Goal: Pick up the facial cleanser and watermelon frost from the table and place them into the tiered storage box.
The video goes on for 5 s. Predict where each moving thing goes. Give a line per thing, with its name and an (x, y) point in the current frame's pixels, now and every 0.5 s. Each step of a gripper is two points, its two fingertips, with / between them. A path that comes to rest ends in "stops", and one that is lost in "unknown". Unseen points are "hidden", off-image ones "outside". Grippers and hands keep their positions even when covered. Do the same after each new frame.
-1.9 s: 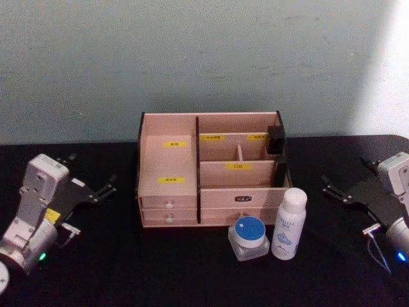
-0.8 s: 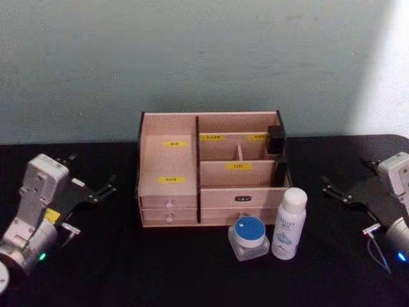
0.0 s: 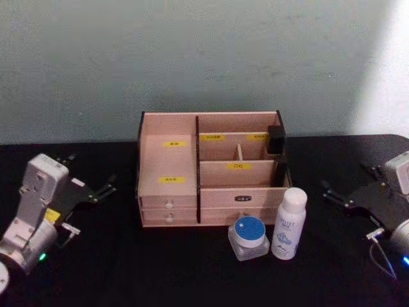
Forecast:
white spray bottle: (289, 224) (289, 224) (289, 224) (289, 224) (289, 224) (289, 224) (289, 224) (288, 225) (287, 225) (289, 221) (294, 193)
robot's right gripper: (326, 181)/(363, 161) (329, 209)/(363, 187) (311, 239)/(341, 213) (291, 242)/(318, 215) (280, 239)/(306, 211) (275, 238)/(300, 210) (273, 237)/(299, 209) (274, 235)/(298, 209) (278, 230)/(293, 213) (278, 228)/(293, 212) (287, 204)/(304, 187)

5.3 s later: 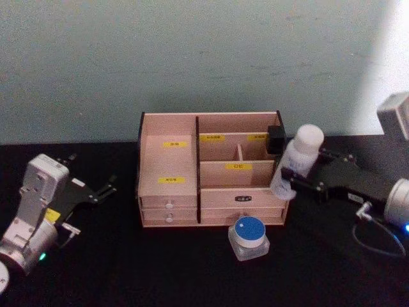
white spray bottle: (297, 162) (270, 136) (247, 132) (235, 130) (229, 126) (226, 125) (225, 129) (222, 135) (220, 138) (220, 141) (222, 141)
robot's right gripper: (286, 168)/(304, 151) (259, 140)/(276, 124) (237, 136)/(254, 121) (226, 134)/(243, 120) (220, 129)/(236, 116) (217, 127)/(233, 114) (216, 131)/(231, 118) (213, 137)/(229, 124) (211, 141)/(226, 128) (212, 144)/(227, 130) (213, 144)/(228, 131)

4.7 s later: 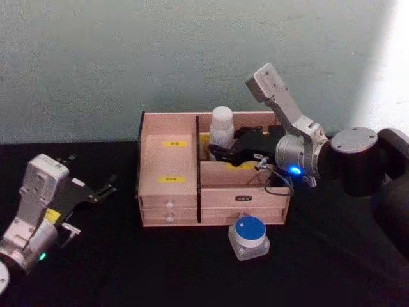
robot's right gripper: (212, 144)/(228, 130) (212, 145)/(228, 130) (208, 149)/(233, 126) (209, 141)/(235, 119) (229, 152)/(256, 127) (256, 194)/(281, 165) (258, 233)/(281, 202) (252, 238)/(275, 210) (242, 240)/(264, 211) (237, 238)/(259, 210) (237, 240)/(259, 212)

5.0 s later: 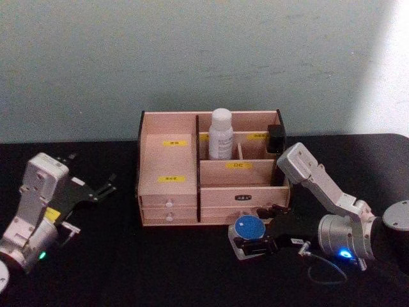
clear jar with blue lid: (249, 237) (249, 238) (249, 238) (247, 234) (240, 216) (234, 199) (224, 181) (205, 165) (186, 149) (177, 146) (174, 152)
robot's right gripper: (237, 240)/(259, 212) (238, 241)/(260, 213) (239, 240)/(259, 213) (241, 237)/(256, 216) (242, 238)/(258, 217) (242, 214)/(258, 191) (216, 176)/(232, 153) (189, 150)/(205, 129) (171, 142)/(188, 122) (169, 145)/(186, 126) (166, 151)/(183, 132)

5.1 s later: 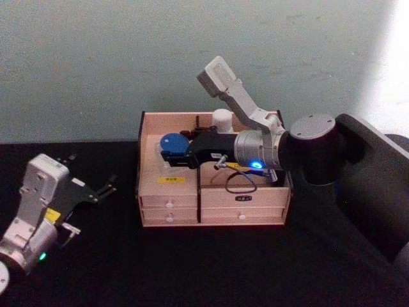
robot's right gripper: (165, 151)/(181, 133) (164, 153)/(181, 135) (163, 154)/(182, 133) (161, 157)/(184, 131) (162, 147)/(186, 120) (190, 159)/(214, 130) (258, 141)/(289, 116) (301, 136)/(339, 117) (306, 152)/(344, 135) (303, 163)/(340, 147) (303, 166)/(339, 150)

